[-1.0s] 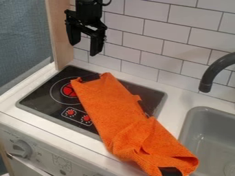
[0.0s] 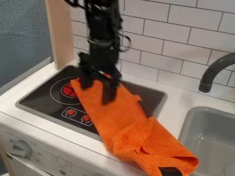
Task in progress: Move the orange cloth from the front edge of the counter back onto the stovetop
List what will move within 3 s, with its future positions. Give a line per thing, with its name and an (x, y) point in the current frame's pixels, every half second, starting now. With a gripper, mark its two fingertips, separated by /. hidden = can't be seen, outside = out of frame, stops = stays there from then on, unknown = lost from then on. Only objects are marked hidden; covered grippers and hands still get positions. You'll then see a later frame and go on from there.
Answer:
orange cloth: (131, 126) (131, 126) (132, 126) (130, 119) (126, 109) (121, 99) (120, 97)
black robot gripper: (86, 88)/(108, 104) (101, 103)/(119, 120) (109, 109)/(124, 128) (107, 104)/(123, 120) (101, 96)/(118, 110) (95, 88)/(114, 99) (90, 65)/(111, 74)

